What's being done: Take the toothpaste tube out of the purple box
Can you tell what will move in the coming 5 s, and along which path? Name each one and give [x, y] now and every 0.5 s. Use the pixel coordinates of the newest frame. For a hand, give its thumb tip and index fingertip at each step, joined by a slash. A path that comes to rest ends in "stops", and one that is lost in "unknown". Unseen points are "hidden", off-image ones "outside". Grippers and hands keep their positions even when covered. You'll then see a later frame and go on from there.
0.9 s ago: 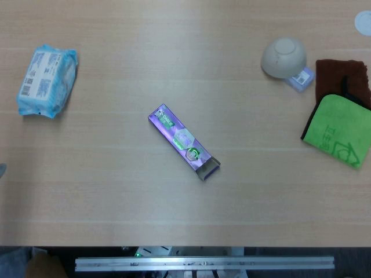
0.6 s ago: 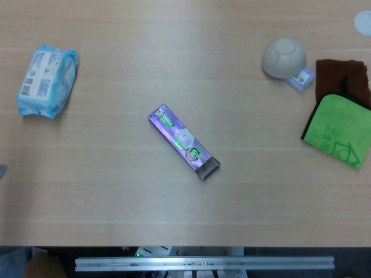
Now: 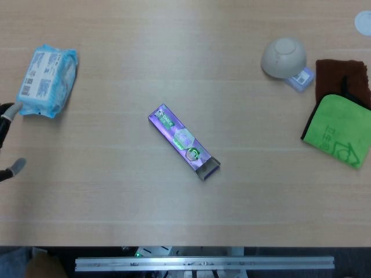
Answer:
purple toothpaste box: [183, 141] [183, 141] [183, 141] [183, 141] [183, 141] [183, 142] [179, 142] [156, 120] [128, 101] [122, 85] [117, 86]
toothpaste tube with white cap: hidden hidden hidden hidden hidden hidden hidden hidden [135, 107] [165, 111] [174, 114]
five-fingered robot hand: [23, 160]/[21, 104] [82, 153]/[107, 105] [121, 148]/[158, 109] [134, 141]/[174, 108] [145, 136]/[181, 108] [150, 131]/[173, 115] [150, 133]/[169, 120] [128, 114]/[144, 100] [100, 102]/[117, 83] [96, 90]/[114, 69] [90, 92]/[109, 69]

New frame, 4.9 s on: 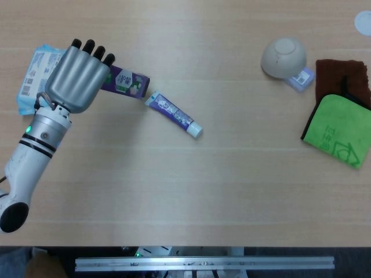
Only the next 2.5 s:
purple toothpaste box: [115, 78] [125, 117] [138, 150] [148, 166] [151, 168] [151, 168]
five-fingered robot hand: [88, 85]/[107, 63] [96, 119]/[116, 94] [106, 149]/[126, 123] [111, 159]/[138, 124] [79, 149]/[97, 103] [35, 138]/[36, 83]

